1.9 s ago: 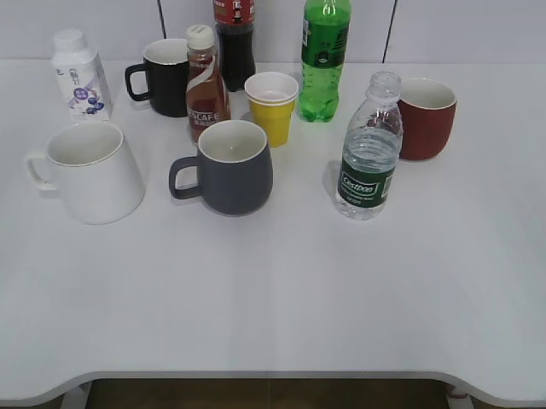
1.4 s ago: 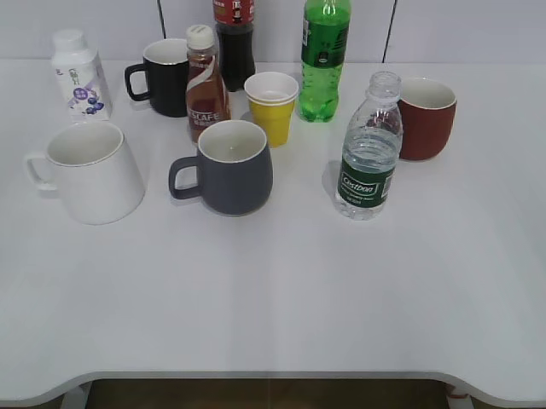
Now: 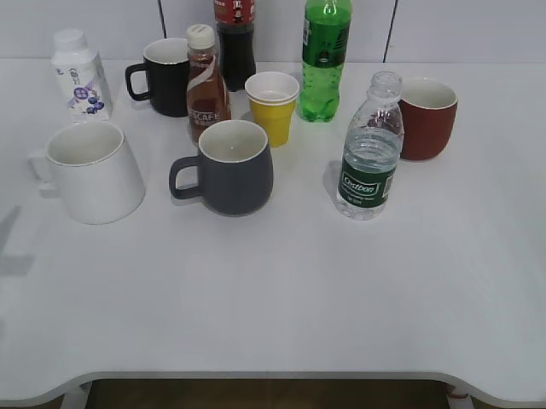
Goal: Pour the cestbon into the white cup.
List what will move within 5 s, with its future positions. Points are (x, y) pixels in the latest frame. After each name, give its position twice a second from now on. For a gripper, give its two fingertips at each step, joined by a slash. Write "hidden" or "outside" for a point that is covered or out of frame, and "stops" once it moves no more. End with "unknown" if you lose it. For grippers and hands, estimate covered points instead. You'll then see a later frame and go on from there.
white mug: (90, 172) (90, 172) (90, 172) (90, 165) (94, 147) (96, 133) (120, 144) (165, 175) (177, 182) (172, 164) (176, 150)
clear Cestbon water bottle: (369, 148) (369, 148) (369, 148) (369, 148) (369, 148) (369, 148) (369, 147) (356, 129) (315, 84) (273, 46) (288, 48)
robot's left gripper: outside outside/(17, 189) (15, 166)/(42, 168) (46, 151)/(50, 152) (43, 92)/(47, 93) (45, 80)/(48, 82) (84, 99)/(87, 101) (135, 132)/(138, 134) (137, 139)/(140, 141) (136, 119)/(139, 122) (140, 91)/(144, 93)
robot's right gripper: outside outside outside outside outside (468, 148)/(507, 138) (368, 191)/(409, 174) (335, 173)/(357, 158) (291, 114)/(312, 75) (284, 83)/(295, 34) (306, 73)/(308, 22)

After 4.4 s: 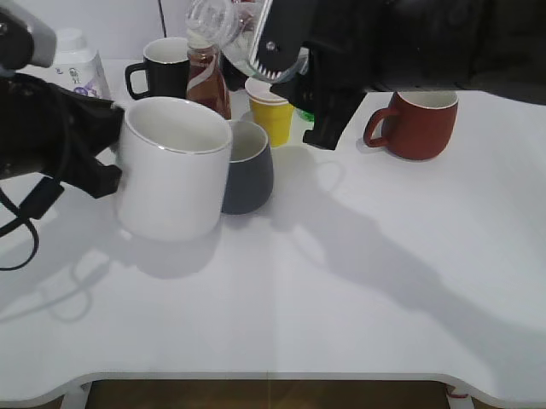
white mug: (171, 167) (175, 153) (180, 139) (181, 140) (181, 142) (179, 140) (170, 123) (126, 93) (92, 117) (113, 166) (121, 169)
clear Cestbon water bottle: (270, 46) (285, 48) (300, 49) (301, 47) (302, 45) (303, 44) (304, 39) (353, 76) (380, 122) stops
robot's left gripper: (127, 117)/(130, 119) (141, 103)/(145, 105) (136, 90)/(139, 92) (136, 91)/(139, 93) (135, 92)/(138, 94) (135, 93)/(138, 95) (132, 82)/(136, 84) (43, 44)/(47, 44) (56, 122)/(59, 122) (69, 143)/(72, 144) (76, 140)/(86, 143)
robot's right gripper: (280, 85)/(295, 38) (304, 77)/(309, 26) (309, 59)/(302, 8) (311, 53)/(300, 2) (312, 50)/outside (310, 51)/outside (262, 73)/(286, 30) (347, 128)/(379, 116) (348, 150)/(378, 139) stops

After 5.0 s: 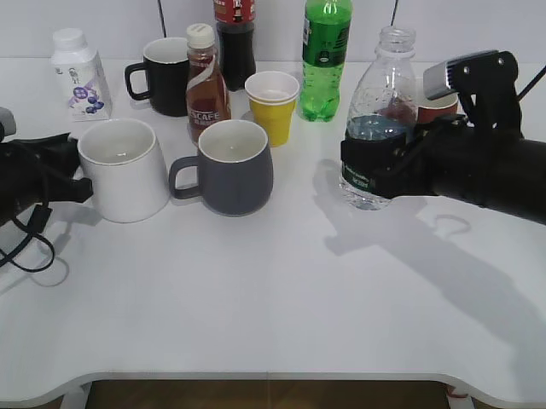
clear Cestbon water bottle: (380, 122) (381, 119) (385, 114) (379, 125) (364, 155) stops
robot's left gripper: (76, 140)/(86, 143) (72, 154)/(84, 157) (61, 166)/(79, 170) (49, 178)/(69, 183) (29, 145)/(51, 151) outside outside stops
robot's right gripper: (348, 150)/(378, 139) (348, 149)/(378, 138) (350, 147)/(381, 134) (344, 155)/(374, 144) (329, 177)/(370, 159) (397, 58)/(454, 31) outside outside stops

